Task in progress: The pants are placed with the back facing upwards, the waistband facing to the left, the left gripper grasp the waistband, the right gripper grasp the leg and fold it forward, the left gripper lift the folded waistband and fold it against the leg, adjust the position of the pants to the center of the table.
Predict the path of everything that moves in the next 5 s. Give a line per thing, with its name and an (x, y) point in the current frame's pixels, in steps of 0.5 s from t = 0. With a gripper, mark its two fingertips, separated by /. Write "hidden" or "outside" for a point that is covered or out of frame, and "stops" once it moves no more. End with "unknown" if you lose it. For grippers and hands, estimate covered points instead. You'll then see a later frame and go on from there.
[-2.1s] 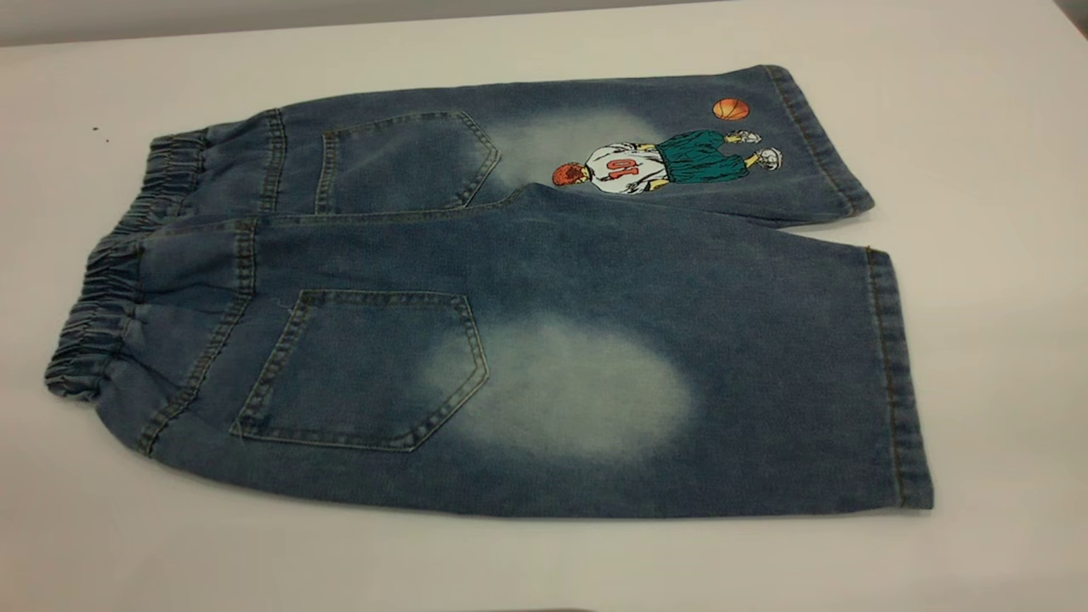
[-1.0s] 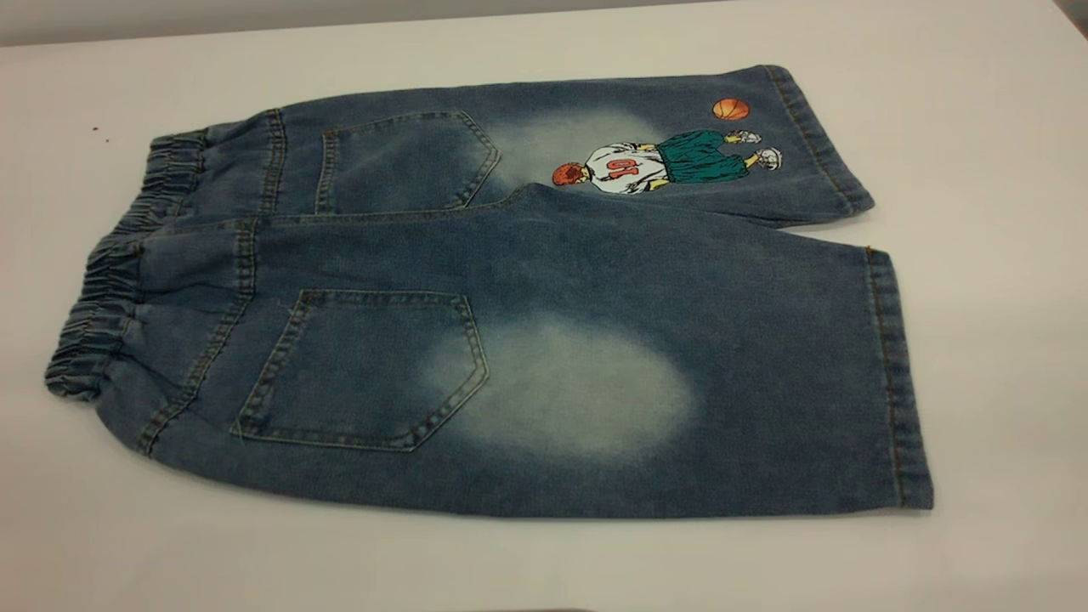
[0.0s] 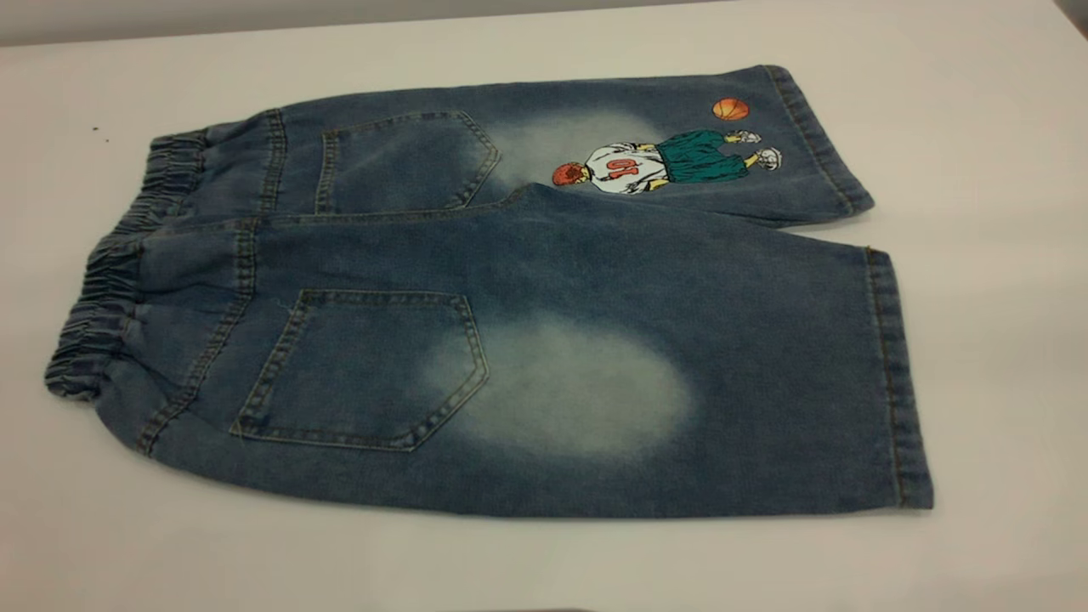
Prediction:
blue denim pants: (501, 299) (501, 299) (501, 299) (501, 299) (505, 298) (510, 296) (513, 294) (513, 294) (509, 287) (502, 280) (500, 275)
robot's left gripper: outside outside outside/(45, 226) (52, 335)/(141, 329) (111, 362)/(191, 360) (181, 356)/(199, 356) (189, 320)/(201, 320) (188, 318)/(199, 317) stops
robot's right gripper: outside (1075, 59)/outside (976, 98)/(1050, 133) (975, 83)/(1049, 119) (973, 84)/(1047, 122) (931, 214)/(1002, 257) (856, 410)/(934, 441) (830, 488)/(907, 524) (783, 460)/(800, 470) (750, 411)/(752, 412) (758, 434)/(792, 448)

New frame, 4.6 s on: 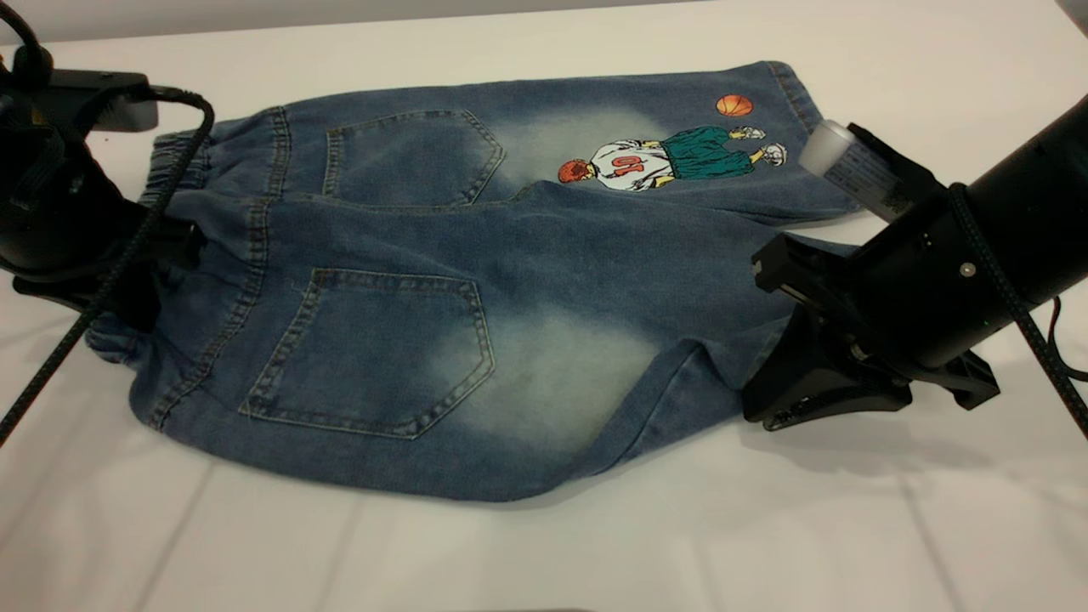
blue denim pants: (501, 279) (500, 275) (499, 270) (494, 260) (473, 223) (462, 175) (474, 142) (484, 118) (488, 99) (487, 105) (483, 109)
robot's left gripper: (181, 313)/(192, 313) (180, 314)/(192, 314) (180, 314)/(191, 314) (179, 315)/(191, 316) (148, 259)/(160, 259) (104, 154)/(117, 150) (200, 119)/(207, 110) (199, 57)/(203, 47) (196, 112)/(198, 102) (189, 110)/(213, 70) (149, 54)/(197, 1)
robot's right gripper: (748, 410)/(751, 411) (756, 430)/(796, 446) (792, 363)/(850, 390) (803, 376)/(807, 379) (756, 181)/(759, 182) (738, 80)/(741, 81) (750, 29)/(752, 31) (719, 5)/(721, 8) (761, 28)/(762, 31) outside/(754, 37) outside/(725, 22)

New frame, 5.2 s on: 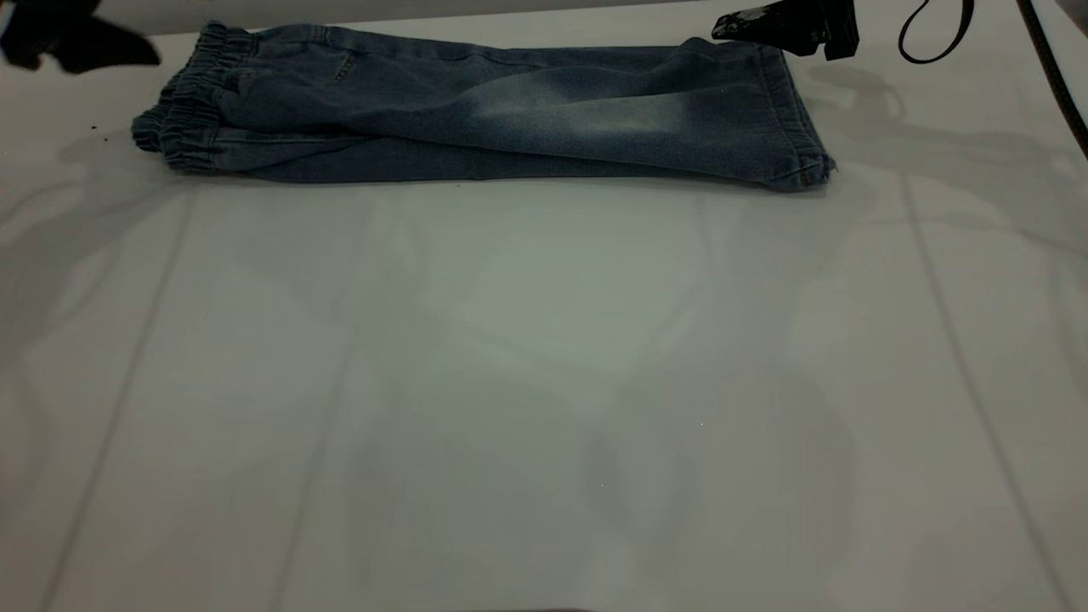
blue denim pants: (483, 109) (483, 109) (483, 109) (488, 109) (482, 112) (474, 121) (487, 126) (522, 129) (561, 134) (595, 140) (597, 142)
robot's left gripper: (128, 68)/(177, 17) (53, 132)/(113, 91) (127, 148)/(178, 109) (174, 156)/(202, 130) (170, 88)/(179, 82) outside outside outside (634, 68)/(646, 68) outside outside
robot's right gripper: outside/(721, 25) outside/(722, 35) outside/(722, 37) outside/(720, 40) outside/(626, 37) (457, 101)/(510, 136) (443, 105)/(495, 133) outside outside outside outside

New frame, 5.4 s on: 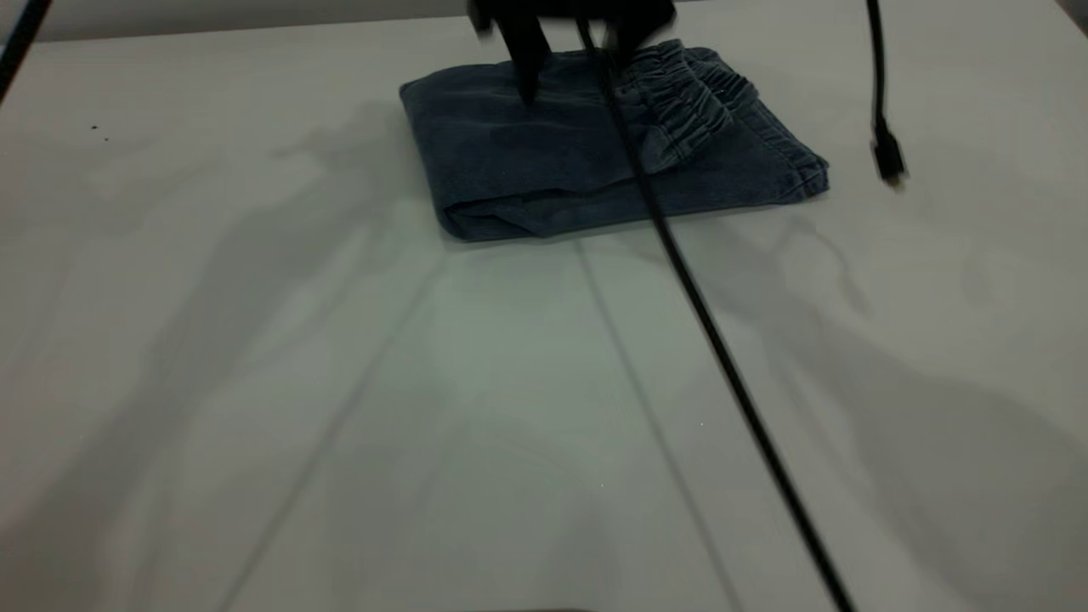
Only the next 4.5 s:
blue denim pants: (598, 144) (579, 200) (543, 218) stops
robot's right gripper: (560, 114)/(617, 101) (529, 227)/(583, 223) (499, 47)/(558, 41) outside outside outside outside outside outside outside

